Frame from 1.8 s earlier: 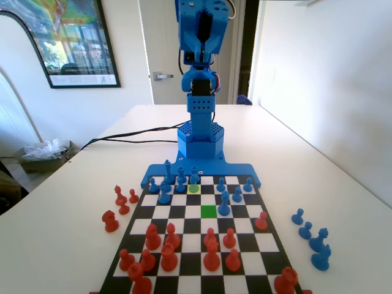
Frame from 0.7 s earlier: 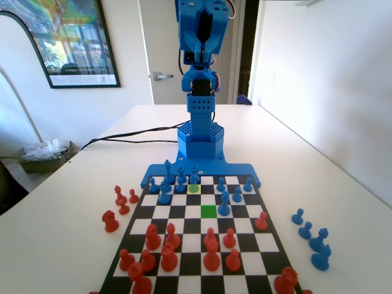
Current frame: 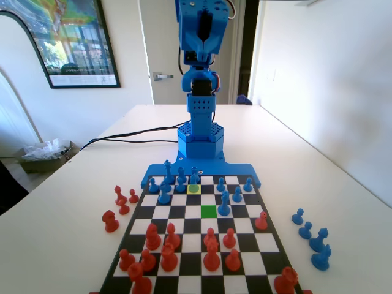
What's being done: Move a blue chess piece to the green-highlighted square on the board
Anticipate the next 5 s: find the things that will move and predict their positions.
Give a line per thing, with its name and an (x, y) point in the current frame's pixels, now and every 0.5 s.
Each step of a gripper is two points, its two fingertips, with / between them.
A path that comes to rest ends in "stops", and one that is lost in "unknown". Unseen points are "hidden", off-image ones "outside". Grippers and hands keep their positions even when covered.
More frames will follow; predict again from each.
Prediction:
gripper: (199, 77)/(199, 77) (201, 64)/(201, 64) (202, 95)/(202, 95) (202, 148)/(202, 148) (192, 171)/(193, 171) (194, 179)/(197, 180) (189, 183)/(193, 185) (190, 188)/(194, 189) (189, 191)/(192, 193) (188, 193)/(188, 193) (191, 193)/(192, 194)

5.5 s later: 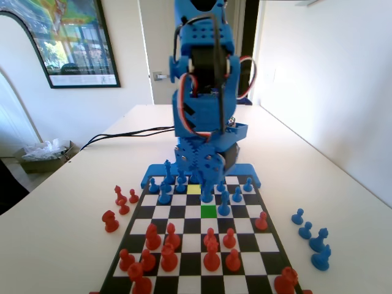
blue chess bishop: (206, 193) (211, 198) (208, 204) stops
gripper: (204, 205)/(206, 206) (206, 214)/(207, 214) (201, 217)/(203, 217) (203, 217)/(205, 218) (204, 220)/(205, 220) (200, 221)/(216, 225) (201, 206)/(208, 208) (205, 149)/(205, 149) (207, 86)/(207, 86) (204, 95)/(204, 95) (203, 90)/(203, 90)

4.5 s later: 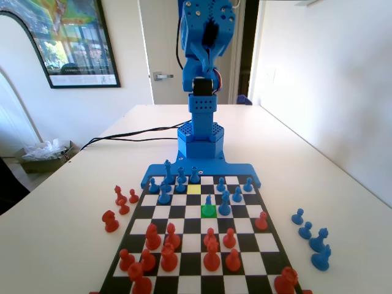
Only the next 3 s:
gripper: (204, 95)/(204, 95) (203, 90)/(203, 90) (198, 78)/(202, 78) stops

